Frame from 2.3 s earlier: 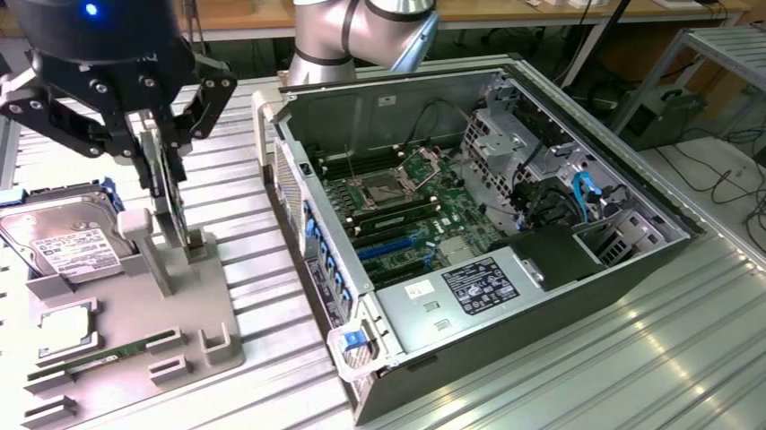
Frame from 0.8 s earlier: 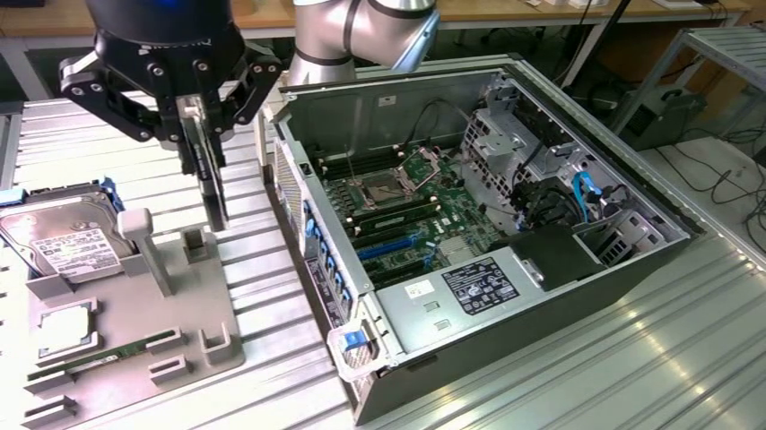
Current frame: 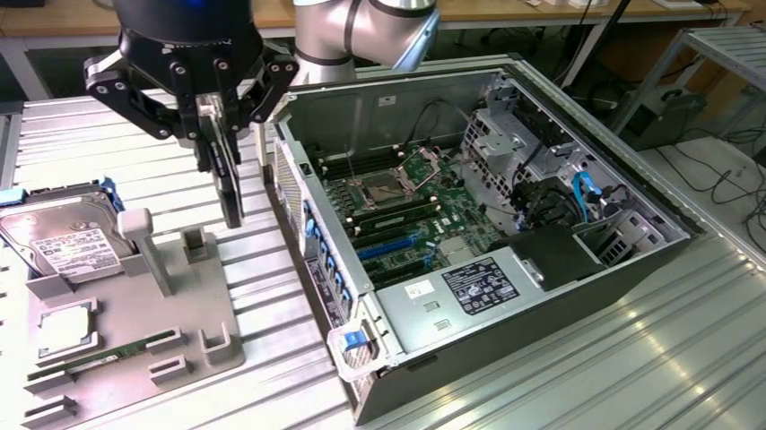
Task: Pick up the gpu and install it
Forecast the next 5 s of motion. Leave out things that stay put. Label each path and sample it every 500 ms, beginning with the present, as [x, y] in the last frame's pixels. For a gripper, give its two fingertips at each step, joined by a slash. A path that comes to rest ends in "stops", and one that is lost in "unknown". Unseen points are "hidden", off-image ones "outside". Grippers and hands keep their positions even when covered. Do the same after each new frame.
green graphics card with black fan: [221, 158] [234, 155] [245, 153] [254, 152] [266, 149] [277, 148] [284, 147] [291, 146] [298, 145] [307, 144] [315, 142]
gripper: [232, 160]/[210, 164] [244, 157]/[223, 162] [254, 156]/[233, 160] [264, 154]/[243, 158] [273, 152]/[253, 157] [282, 151]/[262, 155] [287, 150]/[268, 154] [294, 149]/[274, 153] [302, 147]/[283, 151] [311, 146]/[292, 150] [318, 145]/[300, 148]

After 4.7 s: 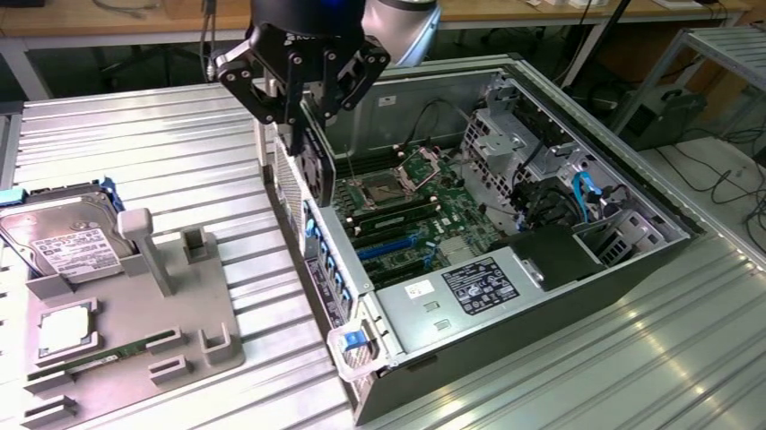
green graphics card with black fan: [311, 143] [318, 142] [326, 141] [335, 140] [342, 139] [348, 138] [354, 137] [359, 136] [365, 135] [368, 135] [372, 134]
gripper: [314, 145]/[296, 149] [321, 144]/[302, 148] [326, 143]/[308, 147] [335, 142]/[317, 145] [341, 141]/[323, 144] [348, 139]/[330, 143] [354, 138]/[337, 142] [360, 137]/[343, 141] [364, 137]/[347, 140] stops

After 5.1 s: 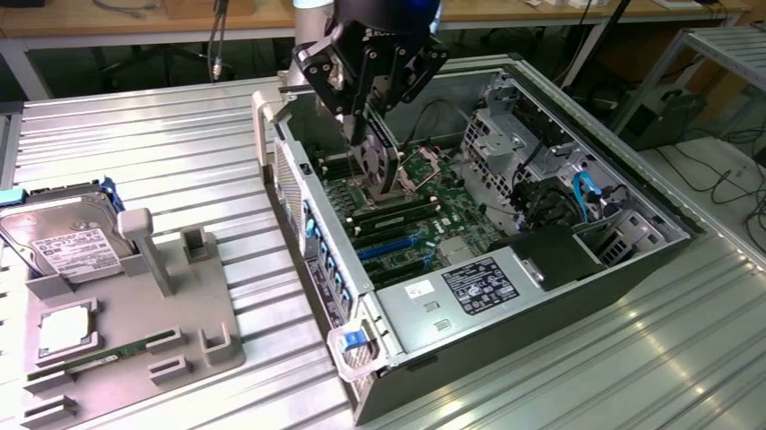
green graphics card with black fan: [372, 134] [376, 133] [381, 132] [387, 131] [390, 131] [395, 130] [400, 129] [405, 129] [410, 128] [414, 127] [418, 127]
gripper: [370, 136]/[354, 140] [373, 136]/[357, 139] [378, 135]/[362, 138] [383, 134]/[368, 138] [388, 133]/[372, 137] [393, 133]/[377, 136] [398, 132]/[382, 135] [403, 131]/[388, 134] [408, 130]/[393, 133] [412, 130]/[397, 133] [416, 129]/[401, 132]

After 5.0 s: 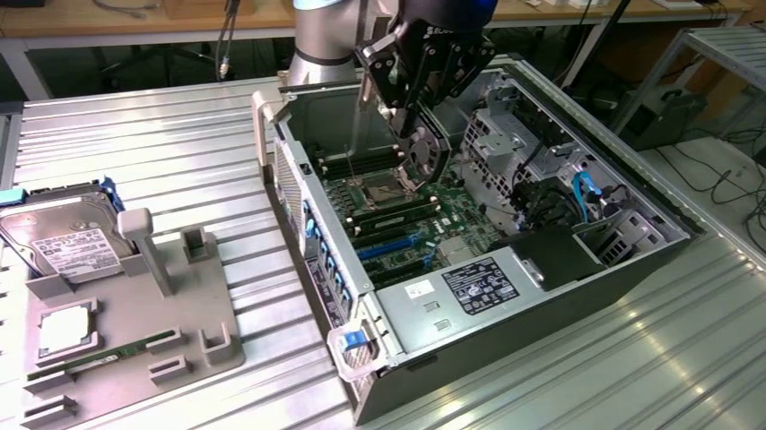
green graphics card with black fan: [418, 127] [421, 126] [424, 125] [432, 125] [440, 124] [446, 123] stops
gripper: [416, 129]/[401, 132] [419, 129]/[405, 132] [423, 128]/[408, 131] [430, 127]/[415, 130] [441, 125]/[427, 128] [447, 125]/[434, 128] stops

